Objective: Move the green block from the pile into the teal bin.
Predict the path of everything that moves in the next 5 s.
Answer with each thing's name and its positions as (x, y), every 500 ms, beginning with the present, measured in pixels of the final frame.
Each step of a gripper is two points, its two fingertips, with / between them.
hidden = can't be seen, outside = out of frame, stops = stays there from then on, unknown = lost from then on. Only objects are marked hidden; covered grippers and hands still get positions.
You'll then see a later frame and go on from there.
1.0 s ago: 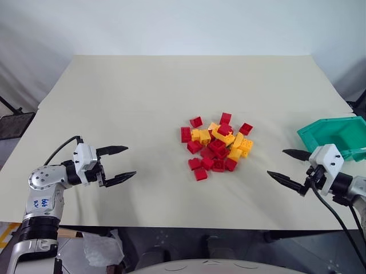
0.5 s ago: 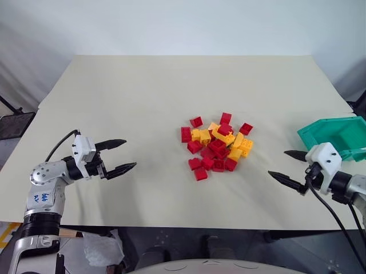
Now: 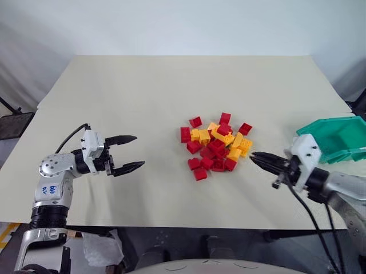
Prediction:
green block: hidden hidden hidden (226, 139) (225, 139) (226, 139) (228, 140) (229, 140) (229, 140) (229, 140) (259, 134)
long yellow block: (223, 136) (223, 136) hidden (248, 117) (261, 115) (262, 115) (263, 115) (265, 116) stops
small red block: (225, 130) (225, 130) hidden hidden hidden hidden (272, 158) (273, 158) stops
small yellow block: (205, 137) (206, 136) (209, 134) (213, 130) (212, 130) (213, 130) (214, 130) (216, 130) stops
left gripper: (137, 138)/(145, 162) (150, 134)/(156, 160) (159, 130)/(165, 156) (159, 131)/(165, 156) (160, 131)/(166, 157) (160, 132)/(166, 158) (158, 130)/(163, 155) (154, 128)/(160, 154) (156, 130)/(162, 156) (158, 131)/(164, 157) (174, 127)/(179, 154)
right gripper: (252, 153)/(249, 156) (213, 143)/(213, 145) (212, 132)/(211, 134) (234, 129)/(234, 130) (220, 136)/(219, 138) (230, 136)/(229, 139) (276, 140)/(261, 161) (299, 142)/(283, 166) (267, 136)/(255, 156) (235, 130)/(227, 147) (257, 126)/(252, 138)

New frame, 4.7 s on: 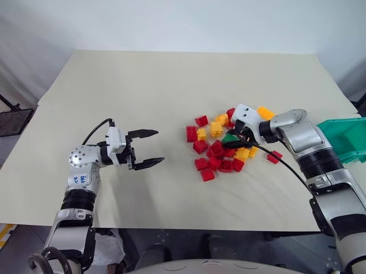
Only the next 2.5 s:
green block: (230, 140) (279, 130) (328, 120) hidden hidden hidden
left gripper: (159, 132)/(165, 158) (183, 124)/(189, 152) (207, 117)/(214, 145) (232, 109)/(240, 138) (207, 117)/(216, 142) (170, 127)/(178, 150)
right gripper: (227, 132)/(222, 145) (277, 122)/(273, 133) (326, 113)/(324, 120) (358, 124)/(356, 131) (336, 128)/(326, 140) (308, 123)/(288, 140)

